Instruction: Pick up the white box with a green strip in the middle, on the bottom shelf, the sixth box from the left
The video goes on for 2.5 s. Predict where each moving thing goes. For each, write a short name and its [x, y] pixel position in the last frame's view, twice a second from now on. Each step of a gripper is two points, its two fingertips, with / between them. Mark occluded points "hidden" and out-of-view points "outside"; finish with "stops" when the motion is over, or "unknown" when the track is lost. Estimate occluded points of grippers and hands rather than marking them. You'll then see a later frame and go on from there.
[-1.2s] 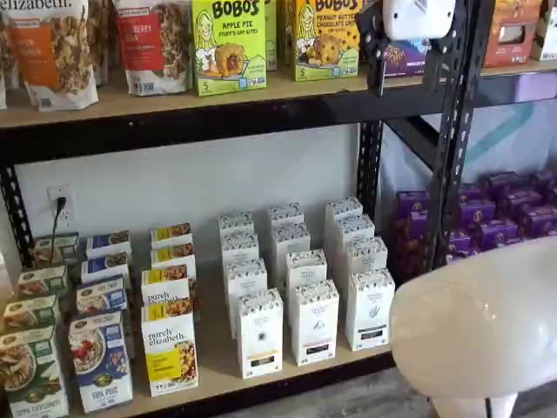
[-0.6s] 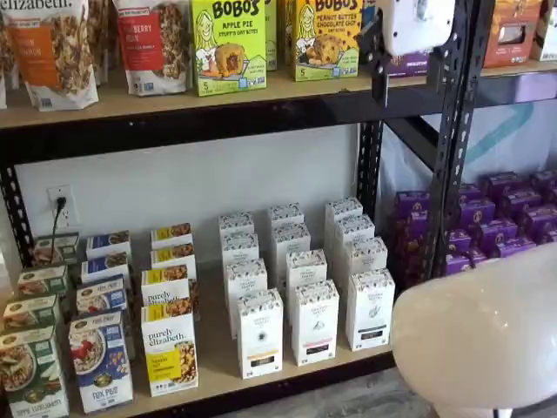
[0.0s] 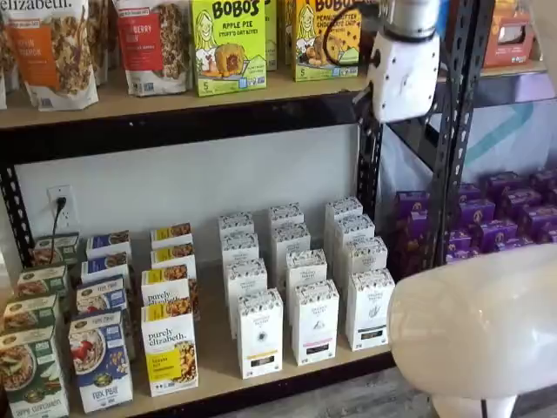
white robot gripper with black fingers: [370, 154]/[419, 149] [360, 219]/[405, 214] [357, 262]/[398, 257] [356, 283]/[395, 277] [349, 296]/[387, 290] [341, 305]/[379, 298]

